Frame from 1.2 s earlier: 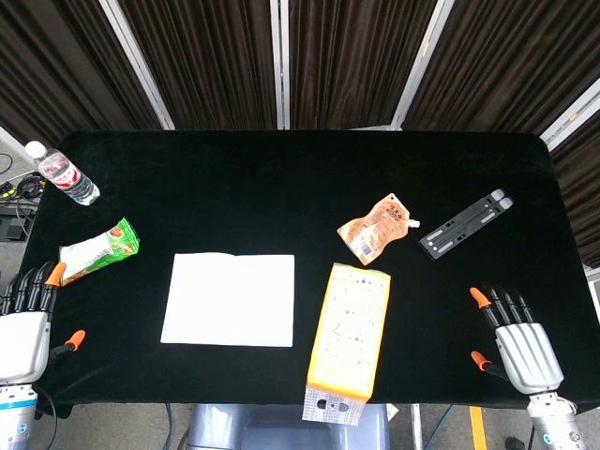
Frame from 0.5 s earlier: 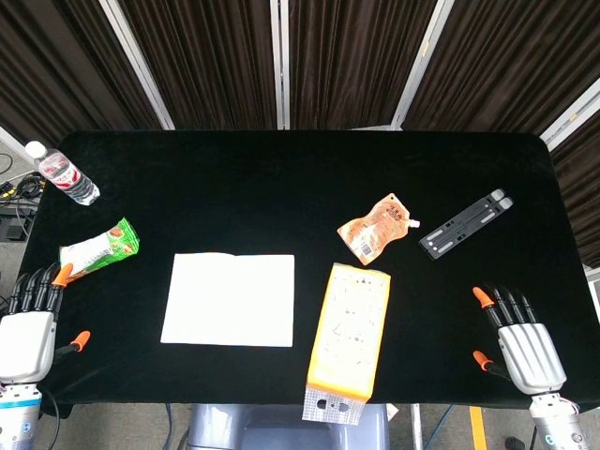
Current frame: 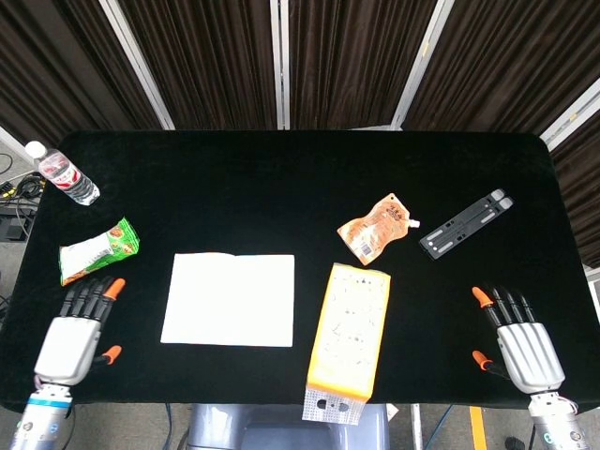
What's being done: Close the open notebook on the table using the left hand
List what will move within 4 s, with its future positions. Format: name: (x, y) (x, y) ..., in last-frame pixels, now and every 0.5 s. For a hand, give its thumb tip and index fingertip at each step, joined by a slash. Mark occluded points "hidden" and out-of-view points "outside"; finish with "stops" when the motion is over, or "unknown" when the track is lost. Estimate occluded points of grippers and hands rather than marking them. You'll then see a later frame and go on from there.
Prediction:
notebook with white pages and orange cover: (231, 299) (231, 299) (231, 299) (231, 299) (230, 297) (238, 294) (251, 295) stops
left robot hand: (119, 348)/(123, 280) (157, 352)/(173, 297) (172, 346)/(190, 294) (177, 343)/(194, 293) (179, 336)/(196, 288) (191, 324)/(208, 276) (211, 314)/(229, 269) (189, 317)/(204, 268) (124, 339)/(123, 276)

